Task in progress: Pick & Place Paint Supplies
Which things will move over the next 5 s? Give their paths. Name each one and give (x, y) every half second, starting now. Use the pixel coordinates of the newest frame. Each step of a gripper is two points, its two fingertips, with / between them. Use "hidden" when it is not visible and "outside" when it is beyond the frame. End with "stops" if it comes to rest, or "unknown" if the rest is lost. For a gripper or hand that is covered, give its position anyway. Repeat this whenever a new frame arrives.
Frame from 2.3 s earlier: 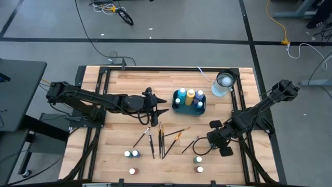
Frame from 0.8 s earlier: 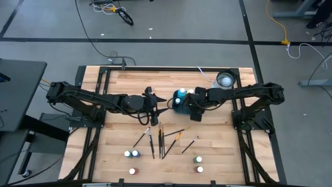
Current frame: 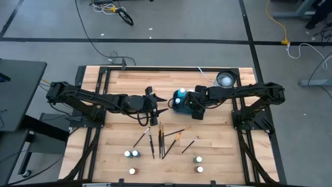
robot's left gripper: (167, 100)/(168, 109) (167, 100)/(168, 109) (167, 100)/(168, 109) (166, 101)/(168, 109) (166, 100)/(168, 109) (167, 100)/(168, 108) (167, 100)/(168, 108) (167, 100)/(168, 108) (167, 100)/(169, 108) (164, 92)/(166, 100) (163, 94)/(166, 102)
robot's right gripper: (194, 107)/(194, 101) (194, 121)/(194, 115) (195, 155)/(192, 149) (198, 161)/(195, 155) (199, 165)/(195, 159) (200, 162)/(196, 157) (198, 164)/(195, 158) (197, 163)/(195, 160) (185, 142)/(184, 138) (189, 116)/(189, 112) (193, 114)/(194, 110)

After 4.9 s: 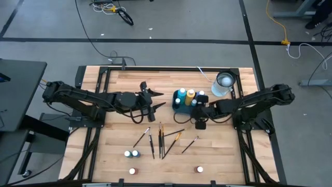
small dark red paint bottle: (199, 169) (199, 169) (199, 169) (199, 169) (199, 169) (199, 169) (199, 169) (200, 169) (195, 141) (189, 112) (189, 112)
robot's right gripper: (193, 114)/(194, 110) (194, 114)/(194, 109) (195, 116)/(195, 109) (195, 132)/(193, 125) (200, 169)/(195, 162) (203, 177)/(197, 170) (200, 178)/(194, 171) (198, 176)/(195, 172) (182, 137)/(183, 132) (184, 109)/(187, 106) (185, 110)/(188, 107)

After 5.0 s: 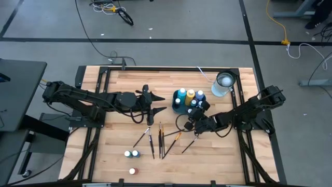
small dark blue paint bottle: (136, 154) (136, 154) (136, 154) (136, 154) (136, 154) (136, 154) (136, 154) (136, 154) (136, 154) (136, 154) (149, 139)
robot's left gripper: (165, 99)/(167, 107) (165, 99)/(167, 107) (165, 99)/(167, 107) (165, 99)/(167, 107) (165, 99)/(167, 107) (165, 99)/(167, 107) (161, 123)/(159, 131) (147, 144)/(144, 152) (140, 151)/(138, 159) (138, 151)/(137, 156) (154, 142)/(152, 147)
robot's right gripper: (185, 110)/(188, 107) (185, 113)/(189, 107) (190, 106)/(194, 100) (182, 116)/(184, 109) (184, 109)/(187, 103) (189, 106)/(192, 100) (188, 107)/(191, 100) (185, 111)/(187, 104) stops

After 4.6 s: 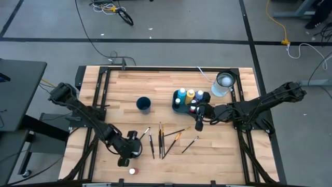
small dark blue paint bottle: (136, 154) (152, 135) (168, 116) (175, 108) stops
robot's left gripper: (138, 152)/(137, 156) (160, 135)/(159, 140) (176, 107)/(175, 112) (177, 103)/(177, 107) (176, 104)/(176, 109) (178, 103)/(178, 110) (168, 114)/(167, 122) (143, 138)/(144, 146) (128, 149)/(129, 156) (126, 149)/(126, 156) (128, 150)/(129, 156)
robot's right gripper: (185, 111)/(187, 104) (186, 108)/(188, 101) (197, 105)/(200, 98) (200, 108)/(202, 101) (199, 108)/(201, 101) (199, 108)/(201, 101) (198, 109)/(200, 102) (198, 110)/(200, 103) (197, 112)/(198, 105) stops

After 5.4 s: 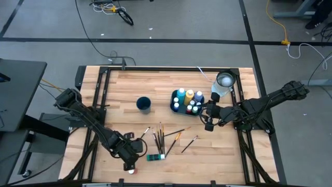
small teal-green paint bottle: (156, 157) (157, 166) (158, 173) (158, 172) (164, 157) (177, 134) (181, 123) (184, 115) (184, 113) (185, 109) (187, 105)
robot's left gripper: (138, 150)/(138, 158) (161, 157)/(159, 165) (162, 171)/(159, 178) (163, 167)/(160, 174) (166, 164)/(164, 169) (182, 130)/(182, 137) (188, 115)/(188, 121) (188, 111)/(188, 117) (187, 109)/(188, 115) (178, 102)/(182, 111) (164, 98)/(168, 107)
robot's right gripper: (195, 113)/(197, 105) (195, 113)/(197, 105) (195, 118)/(195, 111) (193, 119)/(193, 112) (192, 120)/(192, 113) (190, 124)/(190, 116) (186, 119)/(187, 111) (185, 117)/(186, 109) (185, 115)/(185, 110) (185, 113)/(186, 108) (185, 103)/(186, 99)

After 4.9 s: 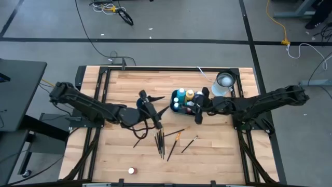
small red paint bottle: (133, 171) (133, 171) (133, 171) (133, 171) (133, 171) (133, 171) (133, 171) (133, 171) (132, 172) (135, 170) (142, 164)
robot's left gripper: (164, 97)/(169, 106) (164, 99)/(168, 108) (164, 99)/(168, 108) (163, 100)/(167, 109) (166, 114)/(167, 124) (156, 145)/(153, 155) (145, 156)/(140, 164) (137, 164)/(130, 171) (137, 169)/(130, 176) (140, 168)/(133, 175) (146, 161)/(141, 169)

